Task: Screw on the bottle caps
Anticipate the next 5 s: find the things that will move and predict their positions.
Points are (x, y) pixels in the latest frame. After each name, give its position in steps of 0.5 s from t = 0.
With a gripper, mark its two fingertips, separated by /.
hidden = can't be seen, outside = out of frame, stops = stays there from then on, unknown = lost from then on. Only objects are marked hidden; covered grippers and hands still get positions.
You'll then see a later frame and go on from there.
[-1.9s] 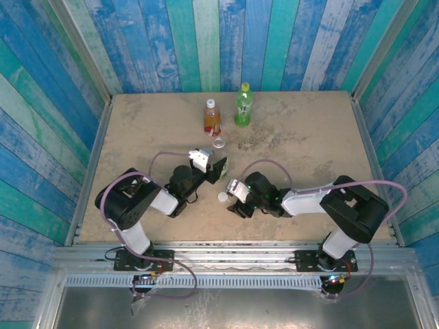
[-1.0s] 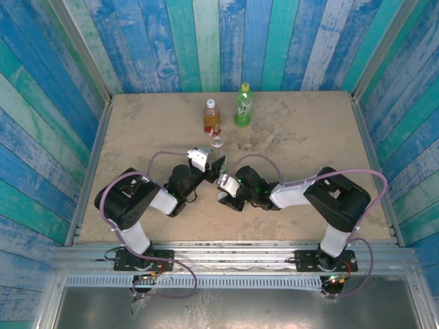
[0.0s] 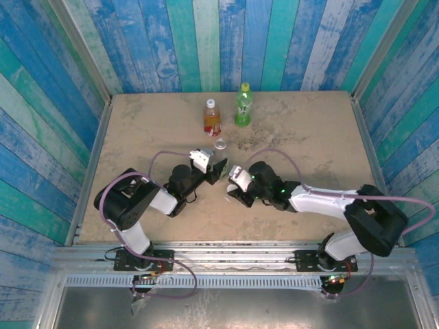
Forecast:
white bottle cap: (232, 189) (234, 163) (233, 151) (231, 150) (230, 152) (229, 154) stops
clear bottle with green label: (220, 161) (226, 166) (229, 169) stops
robot's left gripper: (215, 153)/(226, 160) (223, 157)/(232, 166) (227, 160)/(234, 170) stops
robot's right gripper: (230, 193)/(234, 185) (230, 167)/(236, 159) (230, 152)/(237, 145) (227, 153)/(233, 147) (227, 155)/(233, 148) (224, 160)/(230, 153) (225, 161)/(231, 153) (225, 160)/(231, 152) (223, 165)/(233, 151) (227, 156)/(235, 148) (229, 154)/(236, 148)

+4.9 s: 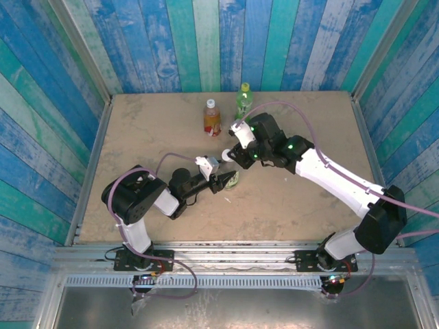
robot's right gripper: (229, 155)/(235, 149) (230, 153)/(237, 147) (232, 147)/(239, 142) (229, 147)/(239, 141) (230, 150)/(237, 145) (230, 151)/(234, 149) (235, 157)/(240, 155) (231, 149)/(235, 148) (236, 159)/(239, 157) (231, 149)/(235, 147) (237, 160)/(239, 159)

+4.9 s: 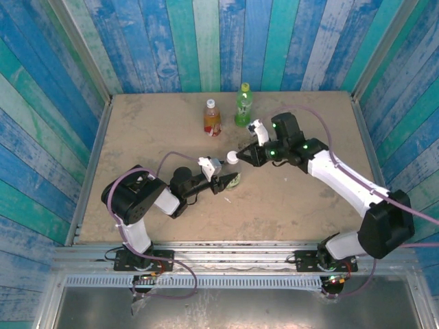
white bottle cap: (233, 157) (235, 162) (237, 166) (238, 168) (238, 168) (237, 167) (237, 164) (239, 170) (241, 163) (242, 155) (242, 148)
clear bottle with green label: (232, 172) (232, 177) (232, 181) (233, 183) (233, 183) (233, 183) (233, 180) (236, 186) (237, 180) (238, 173) (239, 165)
robot's left gripper: (229, 163)/(236, 173) (229, 163)/(236, 174) (233, 171)/(238, 183) (233, 174)/(237, 186) (234, 174)/(238, 186) (233, 173)/(239, 188) (234, 172)/(239, 185) (239, 179)/(240, 192) (240, 181)/(240, 194) (238, 173)/(241, 186) (238, 156)/(247, 166)
robot's right gripper: (237, 156)/(239, 155) (235, 156)/(242, 150) (239, 163)/(243, 148) (234, 173)/(238, 158) (234, 174)/(236, 165) (234, 173)/(235, 165) (236, 173)/(238, 159) (238, 176)/(238, 162) (237, 178)/(236, 165) (236, 169)/(237, 160) (238, 148)/(247, 144)

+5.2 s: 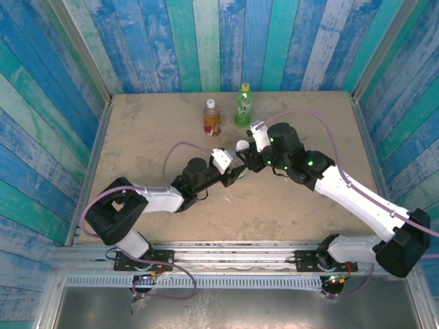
white bottle cap: (242, 146) (243, 165) (244, 173) (248, 157) (252, 142) (244, 147) (243, 161) (243, 162) (246, 151) (246, 137) (241, 130)
clear bottle with green label: (239, 162) (239, 180) (241, 186) (245, 173) (250, 160) (243, 164) (242, 178) (242, 179) (245, 167) (244, 153) (240, 147)
robot's left gripper: (238, 154)/(246, 165) (242, 171)/(245, 185) (244, 179)/(245, 194) (244, 166)/(249, 180) (247, 152)/(256, 162) (236, 155)/(243, 166) (245, 171)/(246, 185) (245, 172)/(246, 185) (237, 161)/(245, 183) (206, 159)/(223, 174) (202, 160)/(220, 175)
robot's right gripper: (238, 153)/(249, 146) (243, 172)/(247, 156) (239, 178)/(240, 167) (239, 163)/(243, 154) (246, 142)/(255, 137) (249, 150)/(261, 138) (240, 168)/(245, 154) (239, 168)/(242, 159) (243, 162)/(248, 153) (242, 136)/(250, 131) (238, 129)/(246, 125)

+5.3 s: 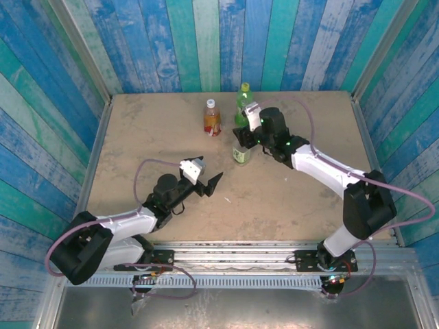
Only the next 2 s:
robot's left gripper: (204, 158)/(222, 173) (193, 145)/(214, 157) (145, 145)/(169, 145) (134, 149)/(156, 146) (135, 149)/(157, 146)
robot's right gripper: (235, 130)/(249, 122) (285, 129)/(309, 126) (302, 152)/(327, 152) (301, 147)/(325, 148) (300, 148)/(325, 147)

